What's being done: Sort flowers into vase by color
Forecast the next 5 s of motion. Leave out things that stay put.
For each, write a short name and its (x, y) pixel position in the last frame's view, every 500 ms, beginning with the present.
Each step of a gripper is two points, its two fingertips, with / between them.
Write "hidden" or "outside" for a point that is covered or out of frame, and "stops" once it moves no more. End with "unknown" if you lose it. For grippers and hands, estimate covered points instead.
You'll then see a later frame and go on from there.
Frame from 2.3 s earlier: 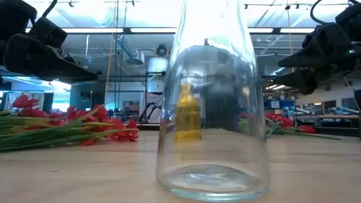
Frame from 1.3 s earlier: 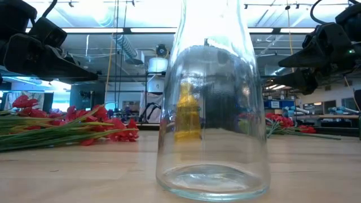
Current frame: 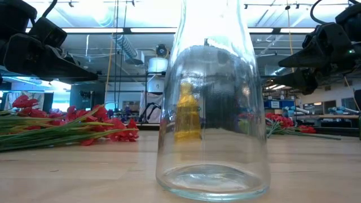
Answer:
robot's left gripper: (97, 79)/(88, 76) (97, 79)/(88, 76) (97, 79)/(88, 76) (97, 79)/(88, 76) (97, 79)/(88, 76) (97, 79)/(88, 76) (98, 74)/(90, 70) (99, 73)/(90, 69) (99, 73)/(90, 69) (102, 54)/(95, 45) (104, 38)/(99, 16)

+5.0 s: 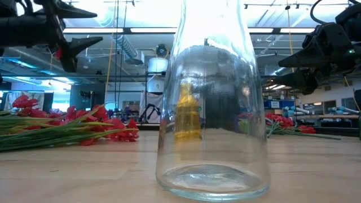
flower with thick green stem: hidden hidden hidden hidden hidden hidden hidden hidden hidden (160, 92) (195, 56)
robot's left gripper: (104, 38)/(99, 16) (101, 22)/(108, 6) (120, 42)/(134, 31) (110, 68)/(123, 65) (101, 87)/(113, 86) (101, 110)/(115, 107) (97, 126)/(112, 126) (100, 132)/(109, 132) (110, 129)/(111, 128) (147, 91)/(148, 91) (178, 48)/(178, 48)
robot's right gripper: (278, 65)/(274, 81) (278, 65)/(274, 81) (278, 65)/(274, 81) (274, 45)/(271, 71) (285, 8)/(275, 37) outside/(274, 16) outside/(269, 11) outside/(269, 11) outside/(269, 11) outside/(269, 12) outside/(270, 15)

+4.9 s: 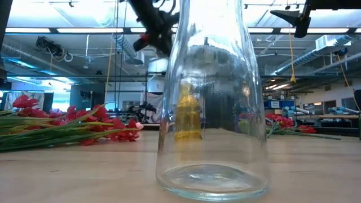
clear glass vase: (213, 106) (213, 106) (213, 106) (213, 106) (213, 106) (213, 106) (213, 106) (211, 106) (203, 104) (195, 103) (188, 101)
robot's left gripper: (173, 56)/(174, 56) (191, 14)/(191, 13) outside outside outside outside outside outside outside outside outside
robot's right gripper: outside/(270, 14) (270, 12)/(274, 33) (279, 28)/(288, 46) (279, 27)/(288, 47) (277, 25)/(287, 47) (267, 38)/(280, 58) (260, 45)/(274, 64) (261, 44)/(273, 63) stops

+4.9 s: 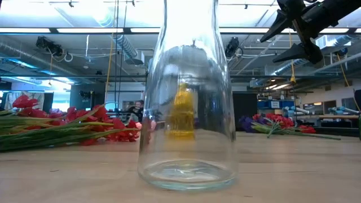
robot's left gripper: outside outside outside outside outside (134, 24)/(144, 7) (126, 41)/(144, 23) (88, 64)/(105, 62) (93, 90)/(108, 90) (103, 114)/(117, 115) (104, 129)/(116, 131)
robot's right gripper: (261, 42)/(273, 61) (260, 39)/(271, 59) (260, 39)/(271, 59) (260, 39)/(271, 59) (260, 39)/(271, 59) (259, 34)/(268, 56) (252, 6)/(256, 33) outside/(249, 14) outside/(239, 26) (235, 1)/(239, 26) (238, 0)/(242, 25)

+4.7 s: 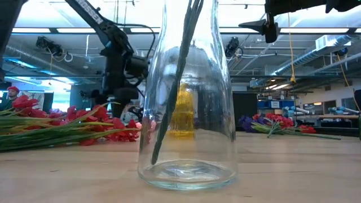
pink flower with thin stem: (138, 126) (138, 126) (141, 111) (144, 97) hidden hidden hidden hidden hidden hidden hidden
robot's left gripper: (101, 122)/(114, 124) (106, 131)/(116, 132) (111, 132)/(111, 132) (133, 104)/(133, 104) (183, 47)/(183, 46) (207, 1)/(207, 1) outside outside outside outside outside
robot's right gripper: (235, 1)/(239, 26) outside/(244, 22) outside/(245, 22) (245, 11)/(252, 33) (275, 14)/(287, 29) (289, 33)/(306, 44) (254, 36)/(266, 47) (235, 2)/(240, 26) outside/(234, 8) outside/(229, 15) outside/(217, 12)

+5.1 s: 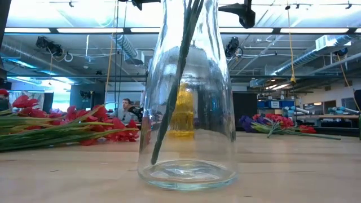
pink flower with thin stem: hidden hidden hidden hidden hidden (223, 12) (257, 12) (288, 7) (320, 6) (349, 12) (340, 9)
robot's left gripper: outside outside outside outside outside (210, 2)/outside (201, 12)/outside (183, 47)/(188, 35) (177, 46)/(182, 35) (173, 50)/(180, 40) (175, 48)/(182, 38)
robot's right gripper: outside/(216, 10) outside outside outside outside outside outside outside outside outside (349, 9)/(349, 10)

